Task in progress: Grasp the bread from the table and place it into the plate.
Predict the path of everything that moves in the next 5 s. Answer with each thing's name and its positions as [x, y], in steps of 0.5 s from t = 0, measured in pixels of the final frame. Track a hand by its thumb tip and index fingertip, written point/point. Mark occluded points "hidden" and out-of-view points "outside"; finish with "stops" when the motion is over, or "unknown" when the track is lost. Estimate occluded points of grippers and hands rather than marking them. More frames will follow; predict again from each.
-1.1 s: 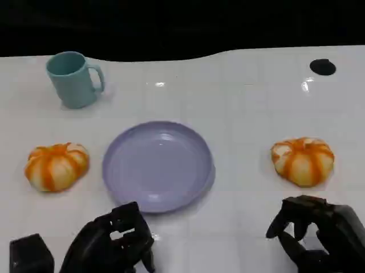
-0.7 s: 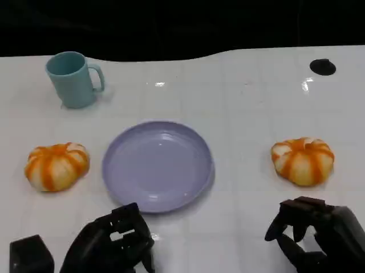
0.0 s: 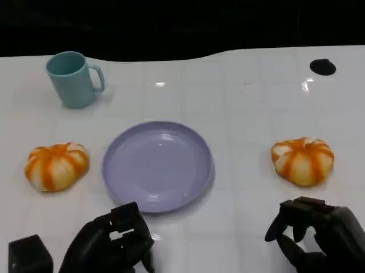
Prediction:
orange-striped bread roll: [302, 162] [302, 162] [302, 162] [302, 162] [302, 162] [302, 162] [303, 162] [300, 161] [297, 162] [290, 155] [277, 143]
right black robot hand: [278, 236]/[267, 239] [280, 225]/[265, 210] [285, 213]/[268, 179] [299, 200]/[282, 150] [307, 191]/[290, 133] [303, 186]/[284, 130] [305, 187]/[283, 138] [308, 183]/[290, 147] [301, 181]/[285, 152] [295, 178]/[279, 149] [283, 170]/[270, 141]

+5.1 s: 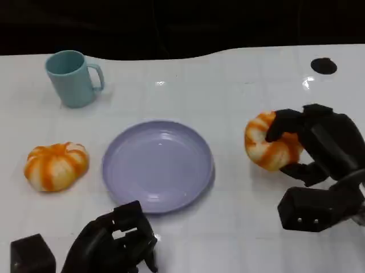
orange-striped bread roll: [274, 140] [224, 136] [181, 145] [162, 147] [161, 161] [169, 179] stops
right black robot hand: [281, 169]/[268, 139] [233, 165]/[220, 136] [193, 173]/[178, 146] [177, 172]/[157, 143] [178, 172]/[151, 138] [190, 175]/[165, 140] [216, 186]/[191, 151] [242, 204]/[222, 183] [268, 223]/[252, 216] [283, 234]/[270, 235] [281, 234]/[269, 236]

